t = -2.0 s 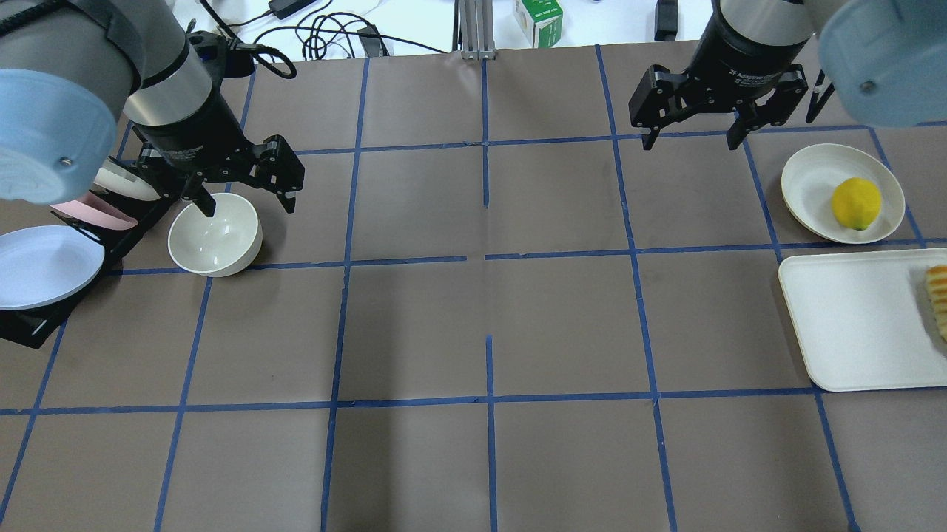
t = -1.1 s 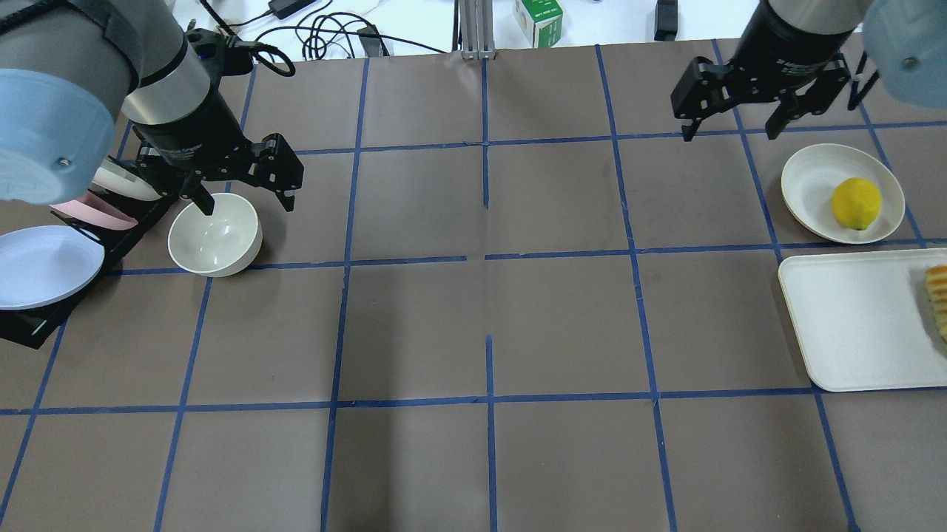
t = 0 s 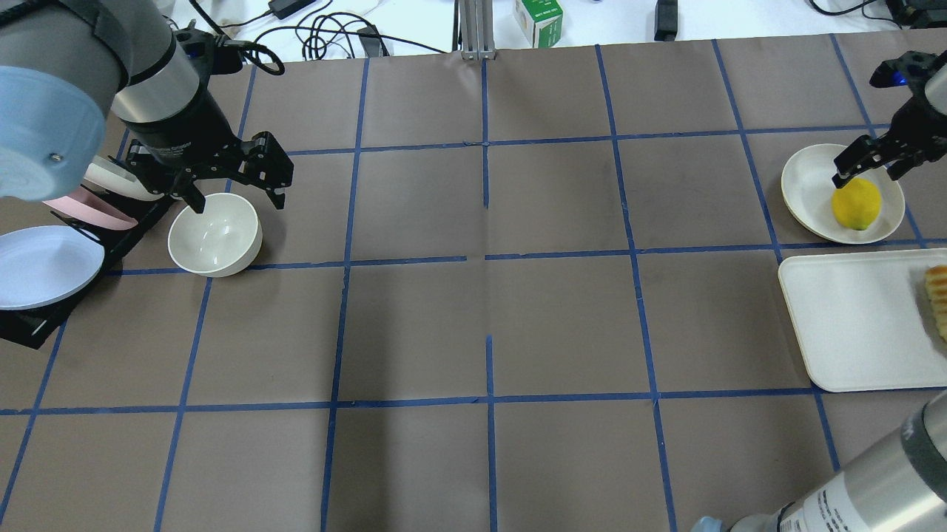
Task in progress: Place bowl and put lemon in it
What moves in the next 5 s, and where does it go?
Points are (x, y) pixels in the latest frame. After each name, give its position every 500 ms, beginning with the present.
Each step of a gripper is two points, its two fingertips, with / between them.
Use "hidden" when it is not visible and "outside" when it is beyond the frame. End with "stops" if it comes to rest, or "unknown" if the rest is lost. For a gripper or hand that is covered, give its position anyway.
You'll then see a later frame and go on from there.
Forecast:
yellow lemon: (855, 202) (855, 203) (860, 202) (867, 191) (859, 169) (794, 158) (688, 163) (672, 166) stops
robot's left gripper: (207, 207)/(280, 203) (206, 206)/(277, 201) (180, 195)/(250, 186) (145, 197)/(213, 187) (121, 200)/(189, 190) (115, 199)/(181, 190) (108, 196)/(170, 187) (88, 203)/(147, 192) (99, 209)/(154, 199) (118, 218)/(170, 207) (138, 233)/(188, 222)
robot's right gripper: (837, 184)/(889, 177) (824, 206)/(869, 199) (831, 210)/(861, 205) (846, 188)/(879, 184) (820, 171)/(859, 167) (751, 161)/(793, 159) (662, 166)/(705, 167) (645, 169)/(687, 170) stops

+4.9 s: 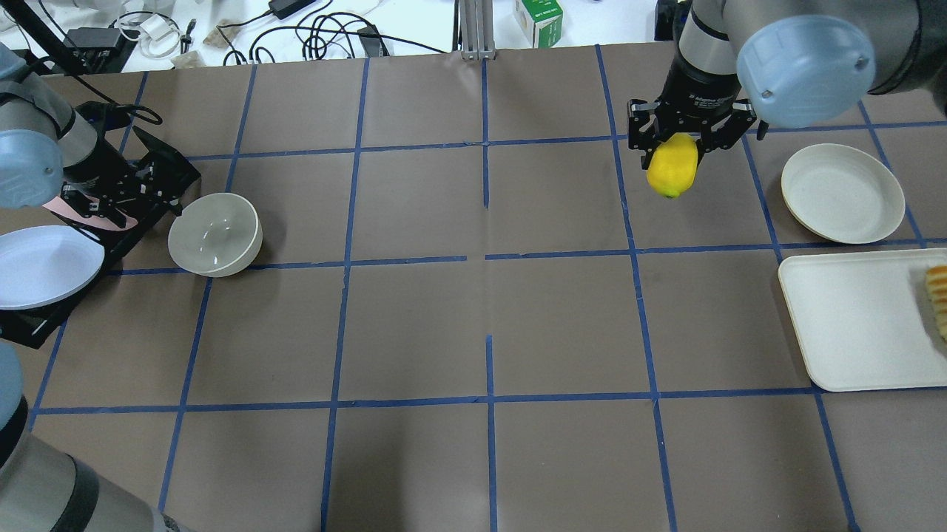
white bowl: (215, 235) (215, 235) (221, 231) (238, 208) (318, 177) (396, 177) (469, 225) (486, 245) stops
yellow lemon: (672, 166) (672, 166) (672, 166) (672, 166) (672, 166) (672, 166) (672, 166) (673, 166) (662, 162) (589, 186) (502, 217)
robot's left gripper: (134, 230)/(184, 219) (159, 239)/(201, 228) (188, 238)/(190, 237) (206, 216)/(206, 216) (283, 190)/(283, 190) (387, 201)/(387, 201) (439, 242)/(439, 242) (440, 256)/(450, 253) (396, 221)/(448, 210) (306, 162)/(368, 157) (219, 160)/(290, 154)
robot's right gripper: (646, 168)/(688, 169) (646, 168)/(688, 169) (645, 168)/(687, 169) (645, 168)/(687, 169) (645, 169)/(688, 169) (645, 169)/(687, 170) (646, 169)/(688, 170) (647, 169)/(689, 170) (641, 166)/(683, 167) (562, 175)/(602, 177) (482, 212)/(518, 212)

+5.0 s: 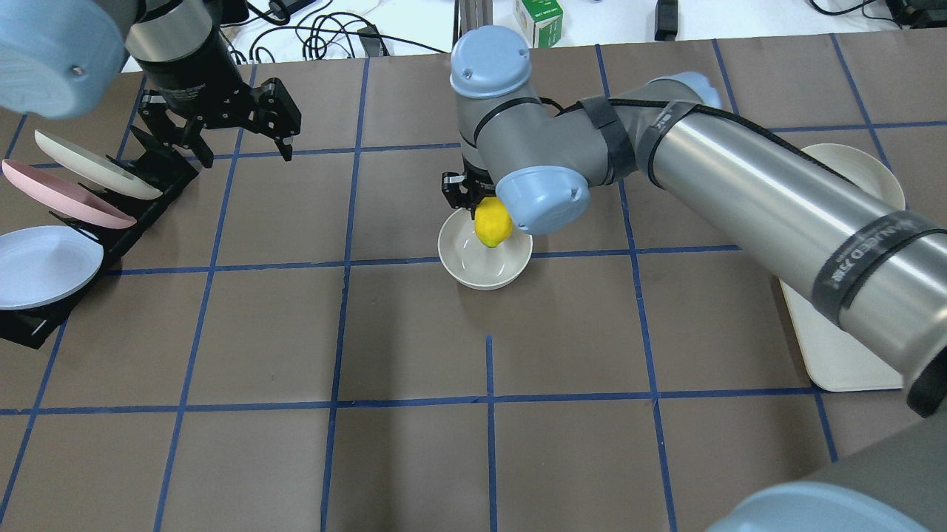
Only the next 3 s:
yellow lemon: (494, 220) (485, 245) stops
robot's left gripper: (216, 162)/(287, 155) (210, 170)/(284, 162) (213, 168)/(287, 159) (210, 168)/(284, 160) (210, 170)/(283, 162) (209, 178)/(283, 171) (209, 184)/(282, 176)
robot's right gripper: (479, 216)/(515, 216) (470, 244)/(503, 242) (466, 246)/(506, 244) (473, 214)/(532, 212) (589, 189)/(664, 188) (639, 165)/(720, 164) (639, 158)/(720, 158)

